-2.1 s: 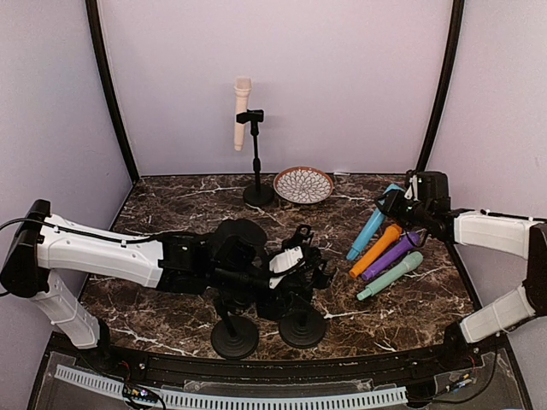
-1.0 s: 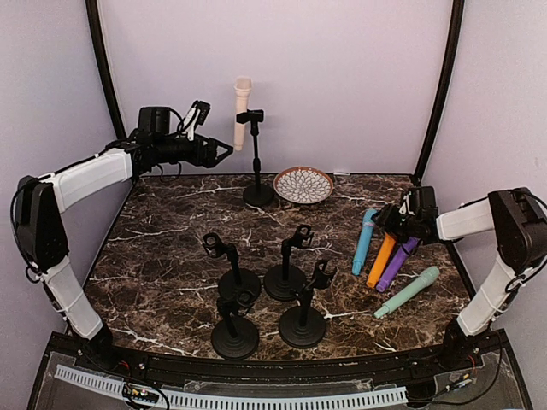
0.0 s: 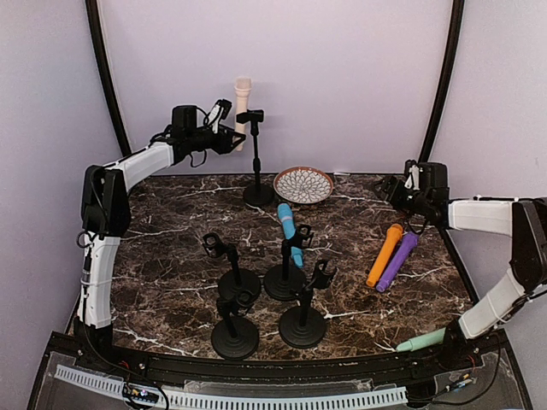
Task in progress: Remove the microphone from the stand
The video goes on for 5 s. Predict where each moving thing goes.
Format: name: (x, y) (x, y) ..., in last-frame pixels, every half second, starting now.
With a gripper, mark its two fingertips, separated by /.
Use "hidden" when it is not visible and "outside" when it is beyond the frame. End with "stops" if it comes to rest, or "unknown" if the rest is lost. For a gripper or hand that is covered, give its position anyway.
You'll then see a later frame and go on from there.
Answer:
cream microphone: (242, 112) (241, 113) (235, 126) (249, 140) (255, 147) (255, 149) (254, 149) (254, 148) (255, 148) (255, 148) (256, 156)
tall black microphone stand: (256, 166) (256, 168) (251, 185) (264, 205) (271, 214) (272, 214) stops
blue microphone: (290, 233) (285, 234) (286, 234) (289, 233) (300, 232) stops
robot's left gripper: (235, 133)/(244, 138) (239, 135)/(244, 139) (231, 150)/(237, 155) (247, 167)/(253, 173) (254, 176)/(259, 182) (246, 169)/(259, 184) (239, 148)/(254, 161) (234, 165)/(249, 177) (232, 162)/(248, 175) (231, 172)/(247, 185) (231, 175)/(246, 188)
robot's right gripper: (372, 186)/(390, 200) (376, 178)/(393, 191) (369, 175)/(386, 186) (349, 171)/(366, 178) (291, 173)/(303, 166) (281, 174)/(293, 165) (273, 146)/(290, 145) (271, 148)/(290, 149) (274, 147)/(295, 147) (274, 149)/(296, 146) (274, 161)/(295, 157)

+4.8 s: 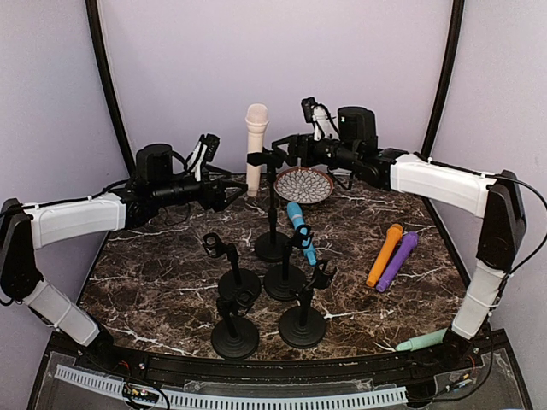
cream microphone: (256, 148) (256, 163) (254, 165) (255, 163) (254, 163) (255, 168) (257, 180) (264, 184) (262, 178) stops
tall black microphone stand: (272, 214) (272, 221) (272, 222) (272, 221) (272, 221) (272, 224) stops
robot's left gripper: (231, 175)/(247, 188) (231, 176)/(246, 189) (230, 176)/(246, 189) (230, 177)/(246, 190) (231, 178)/(246, 191) (231, 175)/(246, 188) (233, 169)/(248, 183) (242, 166)/(255, 182) (256, 173)/(265, 190) (261, 165)/(272, 180) (263, 167)/(269, 175)
robot's right gripper: (274, 150)/(295, 147) (274, 162)/(295, 160) (269, 163)/(292, 162) (271, 160)/(297, 160) (271, 162)/(296, 162) (273, 167)/(298, 166) (273, 182)/(298, 178) (285, 186)/(307, 181) (283, 195)/(296, 186) (275, 196)/(288, 184) (274, 195)/(285, 185)

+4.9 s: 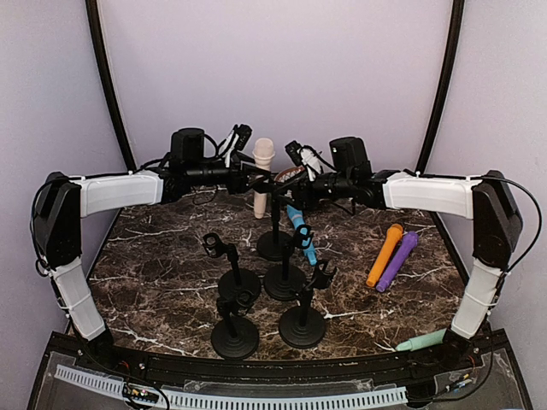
cream microphone: (262, 175) (262, 174) (257, 170) (241, 142) (277, 153) (316, 156) (343, 198) (326, 232) (312, 241) stops
robot's left gripper: (263, 167)/(269, 176) (264, 167)/(269, 174) (258, 162)/(264, 170) (235, 129)/(243, 135) (278, 140)/(283, 143) (285, 144)/(298, 153) (163, 159)/(185, 156) (145, 213)/(169, 207) (113, 224)/(139, 217) (113, 231)/(141, 228) (123, 219)/(150, 219)
robot's right gripper: (274, 196)/(285, 185) (274, 193)/(283, 185) (277, 189)/(281, 185) (273, 190)/(292, 173) (283, 167)/(293, 151) (289, 170)/(293, 167) (335, 210)/(343, 211) (333, 236)/(353, 240) (385, 191)/(410, 200) (420, 215)/(447, 222) (414, 214)/(442, 217)

